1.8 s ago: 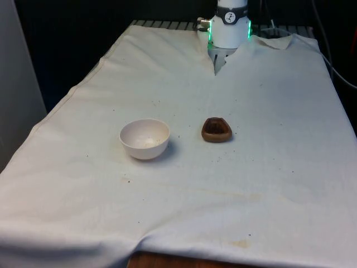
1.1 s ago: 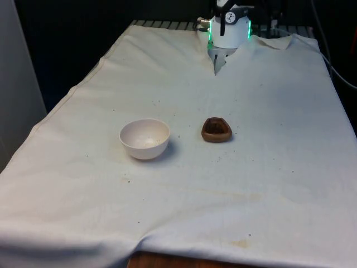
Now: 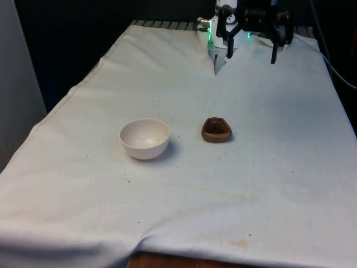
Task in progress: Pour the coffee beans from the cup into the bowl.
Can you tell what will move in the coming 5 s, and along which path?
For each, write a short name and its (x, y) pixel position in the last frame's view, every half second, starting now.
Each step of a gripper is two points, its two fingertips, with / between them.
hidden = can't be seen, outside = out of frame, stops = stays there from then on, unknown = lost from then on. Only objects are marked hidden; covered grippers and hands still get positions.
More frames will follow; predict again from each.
black robot gripper: (229, 57)/(273, 63) (224, 66)/(265, 74) (222, 78)/(262, 87) (221, 80)/(259, 91) (220, 83)/(255, 95) (219, 91)/(252, 105) (219, 98)/(248, 114) (218, 103)/(244, 122) (217, 109)/(239, 129) (215, 116)/(234, 137) (214, 122)/(230, 145)

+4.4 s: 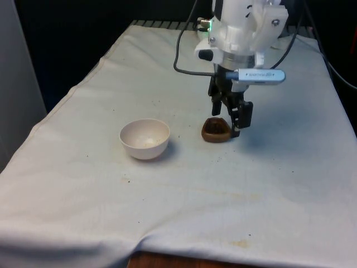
brown wooden cup: (216, 130) (216, 130) (216, 130) (216, 130) (216, 130) (216, 130) (216, 130) (216, 123) (214, 111) (209, 106) (201, 109)
coffee beans: (216, 128) (216, 128) (216, 128) (216, 128) (216, 128) (216, 128) (216, 128) (215, 122) (213, 110) (208, 105) (200, 107)
black robot gripper: (215, 115)/(235, 136) (214, 121)/(230, 144) (213, 123)/(226, 146) (213, 125)/(223, 149) (215, 128)/(222, 153) (216, 130)/(219, 151) (217, 132)/(218, 146) (216, 129)/(217, 136) (214, 117)/(214, 124) (209, 113)/(209, 120) (201, 115)/(201, 123)

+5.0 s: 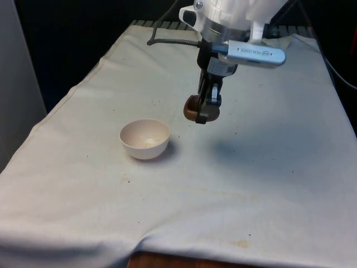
brown wooden cup: (201, 109) (190, 104) (178, 98) (169, 96) (161, 95) (154, 94) (154, 94) (155, 94) (158, 95) (164, 98) (167, 100)
coffee beans: (200, 107) (189, 102) (177, 97) (168, 95) (160, 94) (153, 93) (153, 93) (154, 92) (156, 93) (162, 96) (165, 99)
black robot gripper: (201, 115)/(201, 123) (190, 110)/(189, 118) (178, 105)/(177, 112) (169, 103)/(169, 110) (161, 102)/(161, 109) (155, 101)/(155, 108) (155, 101)/(157, 108) (157, 101)/(159, 107) (161, 102)/(164, 108) (168, 104)/(172, 110) (173, 104)/(177, 110)

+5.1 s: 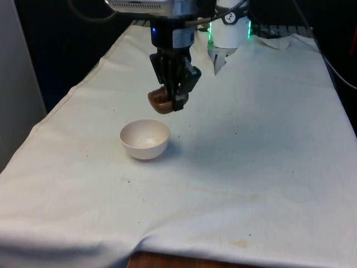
brown wooden cup: (168, 100) (166, 103) (164, 106) (160, 107) (154, 107) (149, 108) (148, 109) (152, 108) (154, 110) (150, 106) (145, 102)
coffee beans: (166, 99) (164, 102) (162, 105) (158, 106) hidden hidden hidden hidden hidden hidden hidden
black robot gripper: (173, 104)/(178, 110) (171, 106)/(176, 111) (169, 107)/(174, 112) (164, 107)/(169, 112) (158, 107)/(162, 111) (151, 107)/(156, 110) (151, 106)/(155, 109) (154, 104)/(158, 107) (156, 104)/(160, 106) (151, 98)/(155, 98) (146, 92)/(150, 91)

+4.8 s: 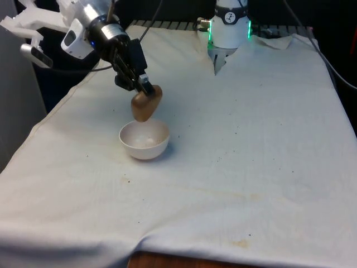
brown wooden cup: (146, 103) (144, 99) (149, 95) (152, 89) (154, 78) (155, 65) (156, 58) (156, 56) (157, 56) (163, 58) (173, 58)
coffee beans: hidden (139, 116) (145, 127) (146, 138) (146, 144) stops
black robot gripper: (147, 94)/(151, 94) (144, 88)/(148, 88) (149, 83)/(153, 82) (150, 75)/(155, 73) (151, 62)/(156, 60) (151, 47)/(156, 44) (151, 38)/(156, 35) (151, 35)/(156, 33) (152, 36)/(157, 33) (160, 39)/(165, 36) (170, 39)/(175, 36)

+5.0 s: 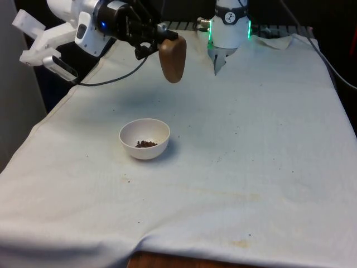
brown wooden cup: (173, 58) (181, 59) (187, 60) (193, 61) (198, 66) (201, 70) (203, 75) (205, 80) (205, 84) (203, 87) (199, 89)
black robot gripper: (170, 39)/(175, 36) (180, 40)/(185, 37) (188, 42)/(194, 39) (197, 44)/(202, 41) (204, 49)/(209, 46) (209, 55)/(214, 52) (212, 62)/(217, 58) (215, 68)/(220, 64) (216, 73)/(221, 70) (215, 78)/(220, 75) (211, 80)/(217, 78)

